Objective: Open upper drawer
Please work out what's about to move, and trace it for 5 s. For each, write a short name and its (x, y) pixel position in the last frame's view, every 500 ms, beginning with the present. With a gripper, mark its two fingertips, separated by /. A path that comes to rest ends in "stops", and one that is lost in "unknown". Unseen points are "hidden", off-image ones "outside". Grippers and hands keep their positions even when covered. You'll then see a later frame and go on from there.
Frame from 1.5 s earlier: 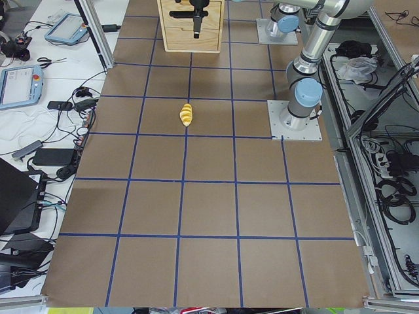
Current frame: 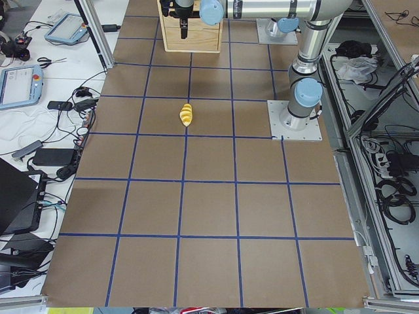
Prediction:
wooden drawer with black handle: (191, 9) (191, 9) (191, 9) (191, 9) (191, 10) (191, 10) (191, 12) (191, 14) (191, 17) (190, 20) (190, 23)
gripper: (184, 39)/(184, 35) (185, 36)/(185, 33) (186, 33)/(186, 31) (187, 32)/(187, 29) (186, 34)/(186, 31) (186, 35)/(186, 33) (185, 37)/(185, 35) (185, 40)/(185, 38) (184, 43)/(184, 41) (184, 46)/(184, 44) (185, 50)/(185, 47)

